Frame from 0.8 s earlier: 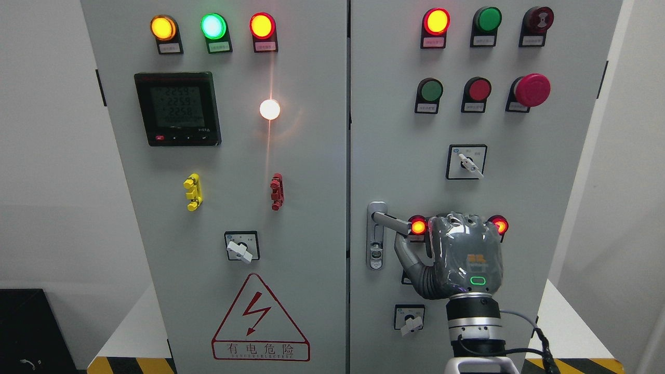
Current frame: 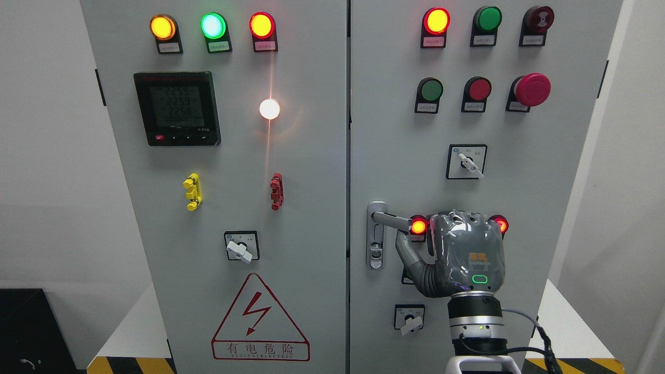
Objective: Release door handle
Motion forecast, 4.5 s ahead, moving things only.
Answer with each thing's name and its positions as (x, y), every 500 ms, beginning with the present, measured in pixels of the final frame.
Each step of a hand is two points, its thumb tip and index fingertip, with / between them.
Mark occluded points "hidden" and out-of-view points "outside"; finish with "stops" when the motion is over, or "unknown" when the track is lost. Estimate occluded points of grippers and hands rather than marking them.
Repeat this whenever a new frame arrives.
grey five-fingered robot hand: (401, 233)/(431, 222) (401, 233)/(431, 223) (402, 234)/(431, 224) (402, 235)/(431, 226) (402, 242)/(431, 234) (400, 260)/(430, 251) (398, 289)/(426, 269) (416, 306)/(437, 271) (440, 310)/(461, 257) (456, 304)/(483, 239)

